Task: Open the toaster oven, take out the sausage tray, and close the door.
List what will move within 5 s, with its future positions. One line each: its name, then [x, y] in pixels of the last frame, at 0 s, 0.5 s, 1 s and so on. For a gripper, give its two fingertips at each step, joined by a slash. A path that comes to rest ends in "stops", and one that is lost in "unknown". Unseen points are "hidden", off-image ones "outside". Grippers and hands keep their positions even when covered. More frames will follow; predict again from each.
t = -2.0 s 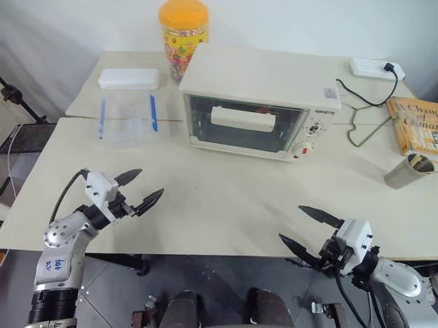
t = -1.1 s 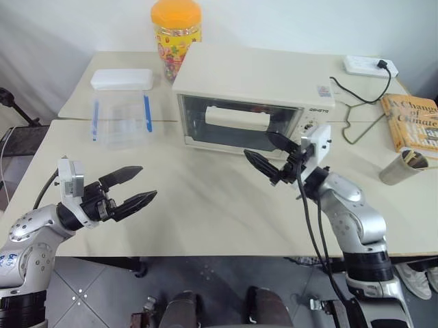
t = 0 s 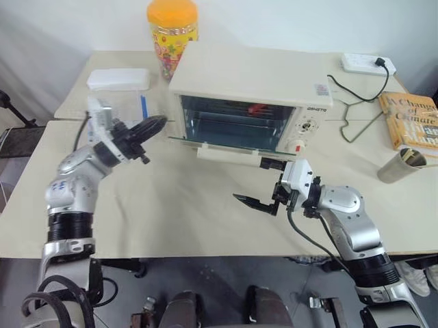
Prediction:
glass oven door with white handle: [229, 147] [231, 159] [231, 176] [227, 176] [222, 176] [218, 175] [214, 174] [215, 173] [223, 173] [229, 173] [227, 174]
metal baking tray: [236, 106] [242, 106] [239, 106] [234, 105] [229, 105] [226, 105] [222, 105] [224, 115] [234, 133] [242, 150] [235, 156]
red sausage: [257, 107] [263, 107] [260, 107] [256, 105] [252, 105] [249, 105] [246, 105] [251, 116] [264, 135] [274, 152] [268, 154]
left gripper: [166, 117]/[167, 121] [194, 135]/[195, 138] [201, 170]/[202, 172] [185, 169]/[190, 178] [151, 152]/[171, 175] [162, 130]/[181, 152] [173, 108]/[190, 129] [176, 108]/[189, 124] [182, 122]/[189, 130] [190, 131]/[192, 133] [209, 143]/[206, 148]
right gripper: [248, 160]/[233, 194] [260, 172]/[247, 204] [313, 165]/[289, 195] [240, 117]/[224, 149] [240, 109]/[214, 123] [232, 109]/[213, 119] [224, 109]/[212, 114] [219, 127]/[215, 129] [227, 151]/[227, 154] [234, 172]/[236, 176] [231, 177]/[233, 181]

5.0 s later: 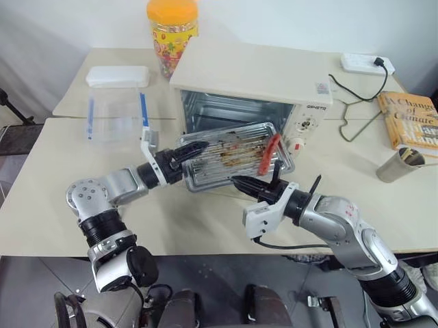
glass oven door with white handle: [227, 174] [231, 174] [229, 174] [229, 175] [229, 169] [237, 146] [242, 124] [245, 125] [251, 126] [247, 125] [237, 124]
metal baking tray: [235, 156] [229, 160] [186, 180] [142, 193] [110, 188] [110, 180] [149, 182] [205, 193] [244, 204] [245, 204] [238, 201]
red sausage: [268, 154] [262, 154] [217, 164] [171, 169] [126, 165] [115, 165] [166, 172] [236, 195] [270, 219] [270, 216] [262, 213]
left gripper: [209, 143]/[206, 148] [203, 154]/[202, 156] [161, 180]/[161, 182] [119, 200]/[120, 203] [89, 204]/[91, 206] [90, 196]/[92, 198] [126, 188]/[127, 191] [179, 186]/[179, 189] [222, 192]/[220, 194] [228, 189]/[220, 195] [170, 200]/[177, 223]
right gripper: [231, 177]/[233, 181] [228, 180]/[230, 184] [271, 178]/[265, 193] [287, 190]/[283, 198] [280, 187]/[280, 189] [286, 153]/[286, 156] [310, 145]/[303, 159] [333, 185]/[317, 214] [356, 206]/[334, 236] [352, 208]/[333, 240] [338, 202]/[324, 237]

